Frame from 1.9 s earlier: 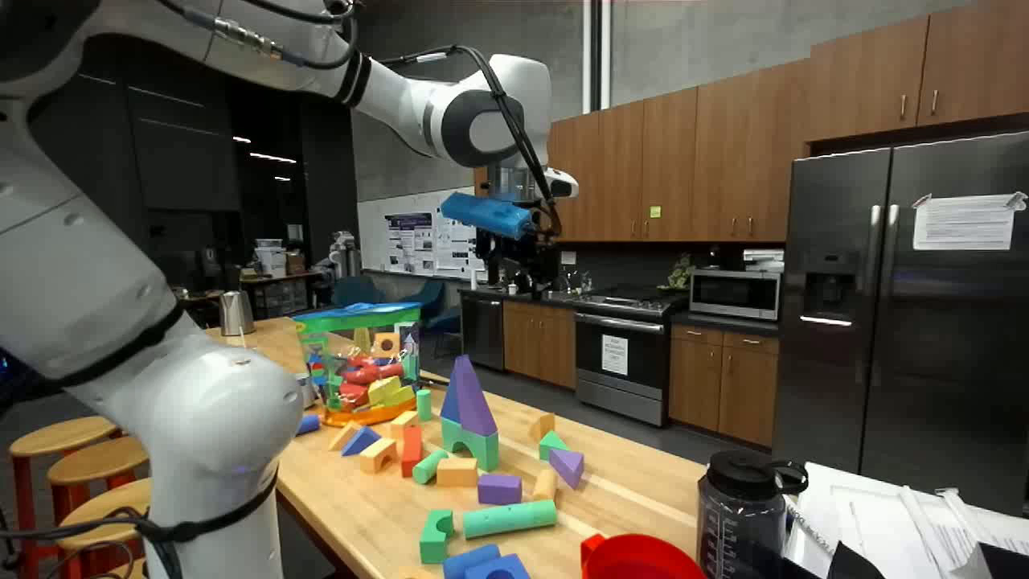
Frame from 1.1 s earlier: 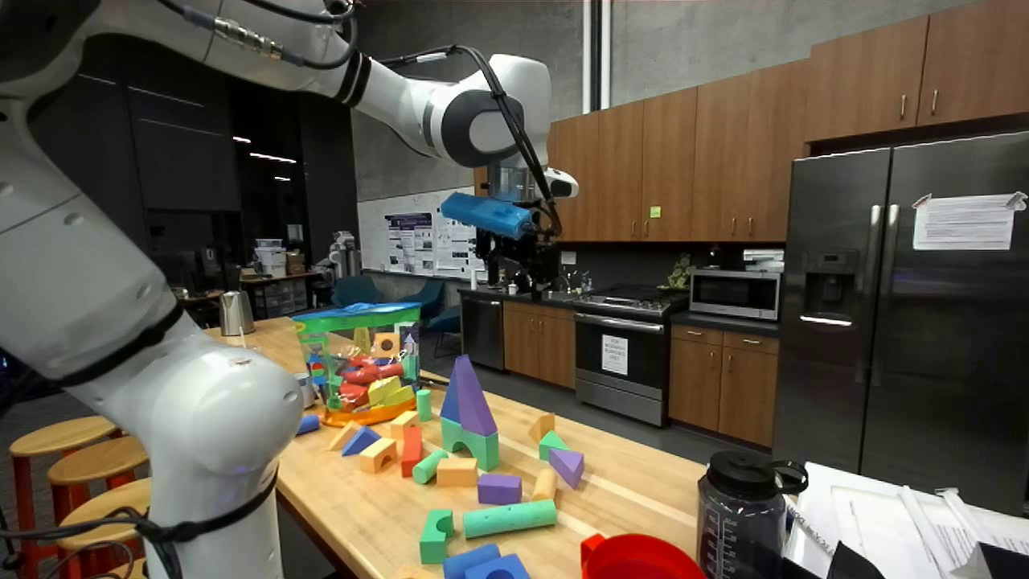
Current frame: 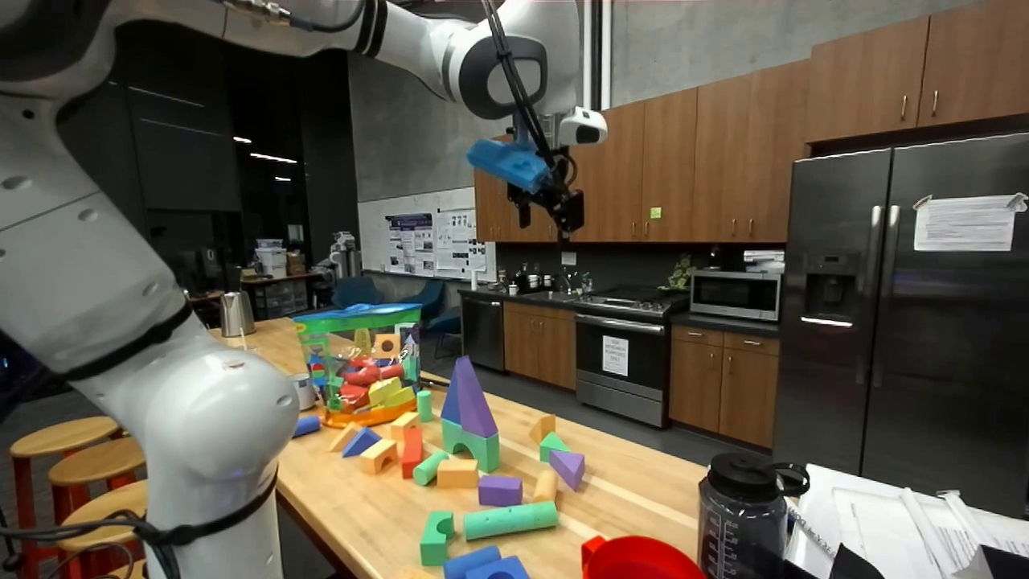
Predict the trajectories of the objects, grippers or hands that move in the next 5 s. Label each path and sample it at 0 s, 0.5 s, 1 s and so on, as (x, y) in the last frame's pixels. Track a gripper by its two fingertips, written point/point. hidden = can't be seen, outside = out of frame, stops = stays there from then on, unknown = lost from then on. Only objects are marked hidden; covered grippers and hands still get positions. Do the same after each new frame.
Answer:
gripper: (562, 248)/(527, 229) (585, 295)/(551, 267) (586, 354)/(547, 331) (584, 386)/(546, 362) (577, 394)/(537, 369) (523, 386)/(483, 362) (518, 381)/(478, 358) (518, 382)/(478, 358) (491, 403)/(453, 379) (484, 419)/(448, 401) (503, 446)/(472, 424)

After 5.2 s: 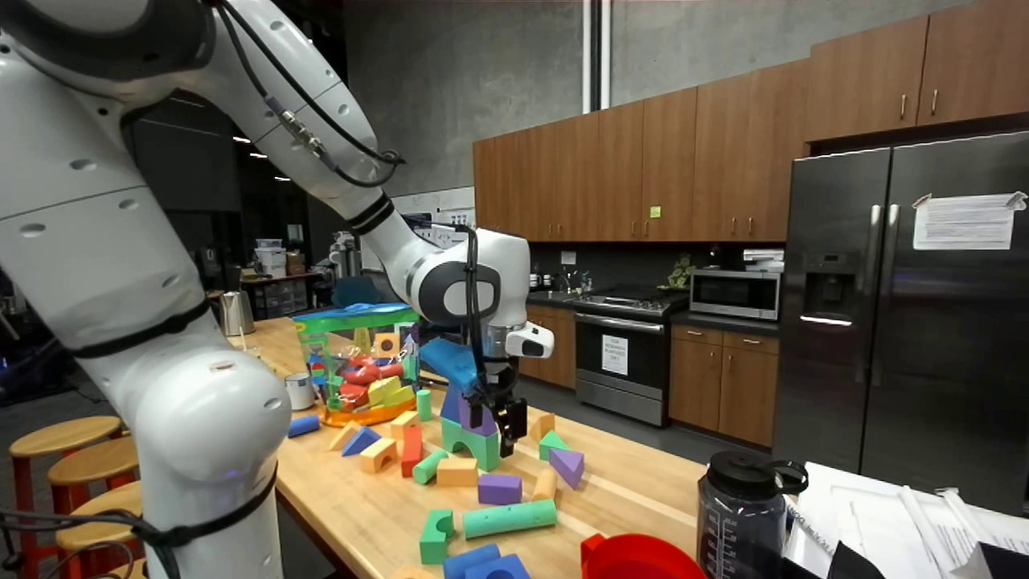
gripper: (506, 455)/(478, 429) (499, 450)/(480, 415) (497, 452)/(473, 419) (492, 456)/(467, 424) (510, 430)/(480, 405) (553, 429)/(520, 412) (603, 433)/(567, 417) (613, 426)/(576, 410) (599, 443)/(562, 426) (554, 505)/(519, 483) (549, 508)/(513, 486)

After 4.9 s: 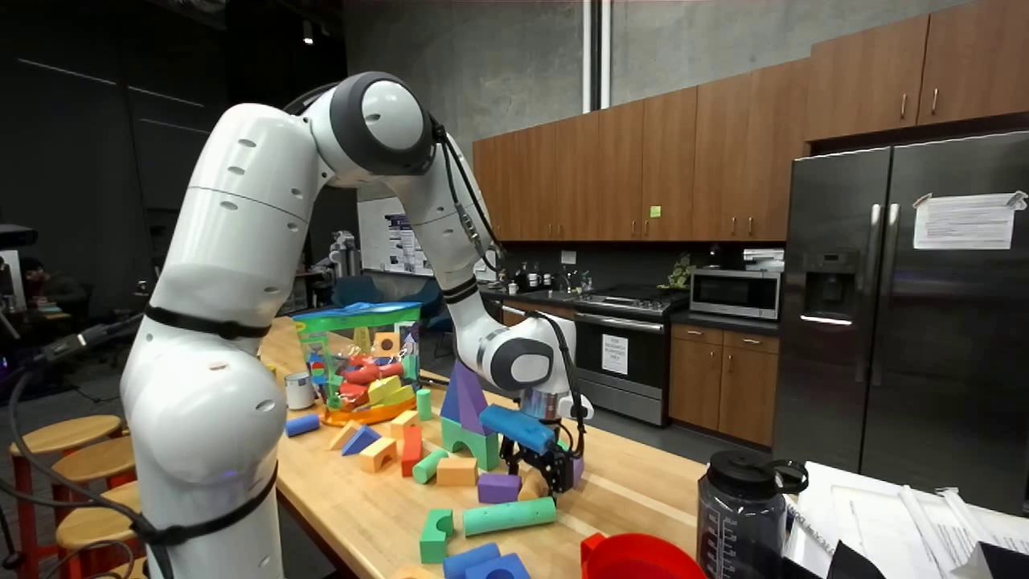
gripper: (549, 508)/(513, 486) (549, 508)/(513, 486) (549, 508)/(513, 486) (549, 508)/(513, 486) (549, 508)/(513, 486) (549, 508)/(513, 486) (549, 508)/(513, 486) (551, 505)/(515, 483) (567, 457)/(530, 438) stops

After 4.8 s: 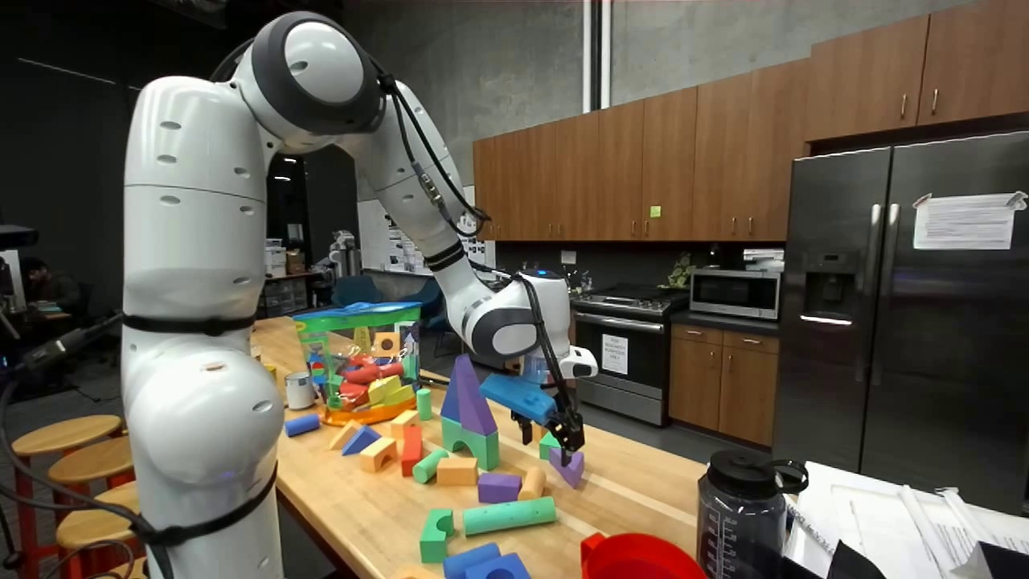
gripper: (565, 464)/(529, 445) (565, 464)/(529, 445) (566, 476)/(530, 455) (579, 490)/(544, 468) (584, 505)/(548, 484) (575, 512)/(538, 491) (559, 515)/(523, 492) (558, 514)/(521, 492) (558, 511)/(518, 491) (559, 511)/(517, 492) (549, 525)/(507, 503)

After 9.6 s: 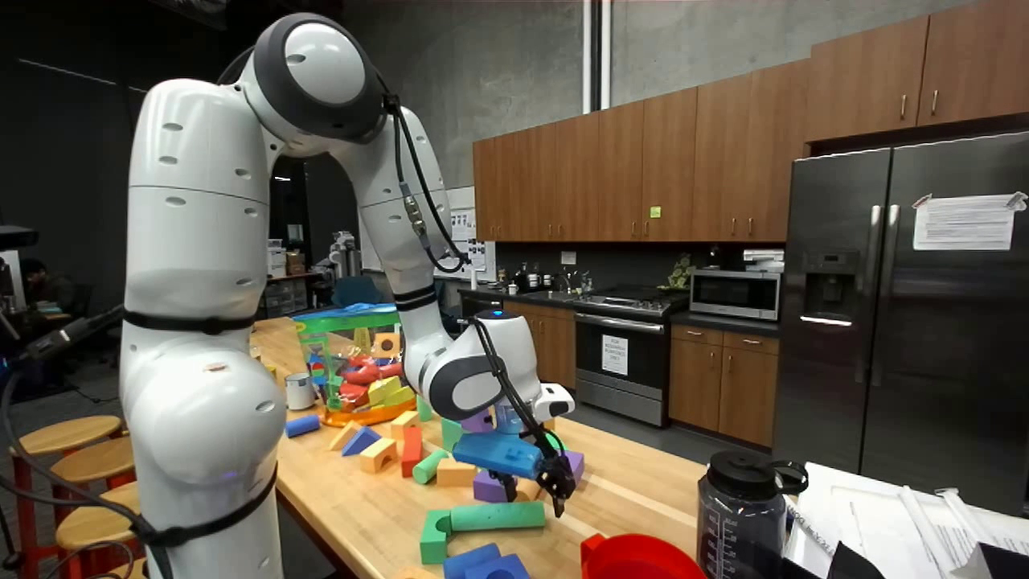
gripper: (559, 513)/(515, 500) (559, 513)/(515, 500) (559, 513)/(515, 500) (565, 505)/(521, 493) (572, 489)/(542, 481) (579, 487)/(537, 477) (579, 488)/(538, 478) (580, 488)/(537, 477) (575, 506)/(541, 484) (566, 520)/(540, 491) (552, 524)/(530, 494)

